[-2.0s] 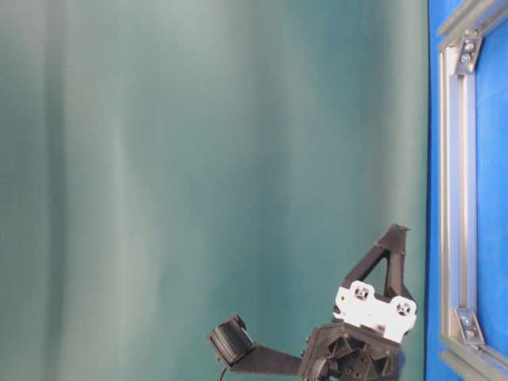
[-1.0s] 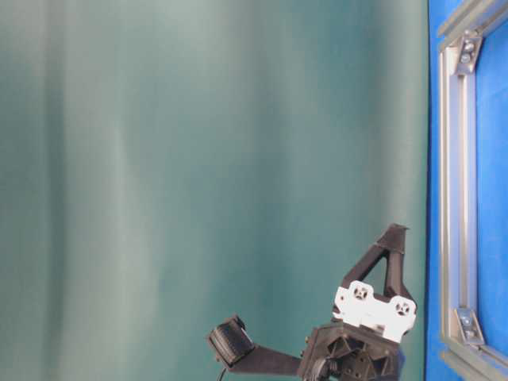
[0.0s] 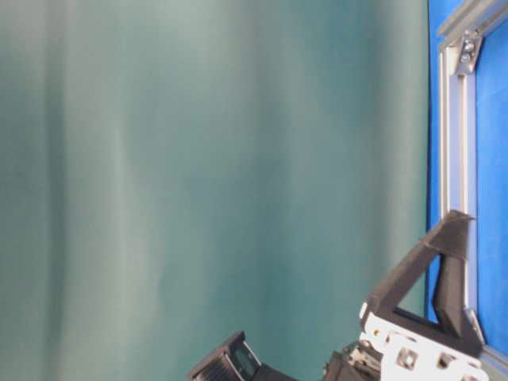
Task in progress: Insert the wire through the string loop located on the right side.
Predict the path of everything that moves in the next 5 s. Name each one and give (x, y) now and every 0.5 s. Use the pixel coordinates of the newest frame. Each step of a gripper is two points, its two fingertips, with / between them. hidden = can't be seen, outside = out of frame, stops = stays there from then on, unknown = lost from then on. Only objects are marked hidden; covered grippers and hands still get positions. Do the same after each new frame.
left gripper: (459, 212)/(465, 214) (484, 219)/(492, 222) (485, 145)/(493, 148) (469, 27)/(478, 29) outside outside outside outside outside outside outside

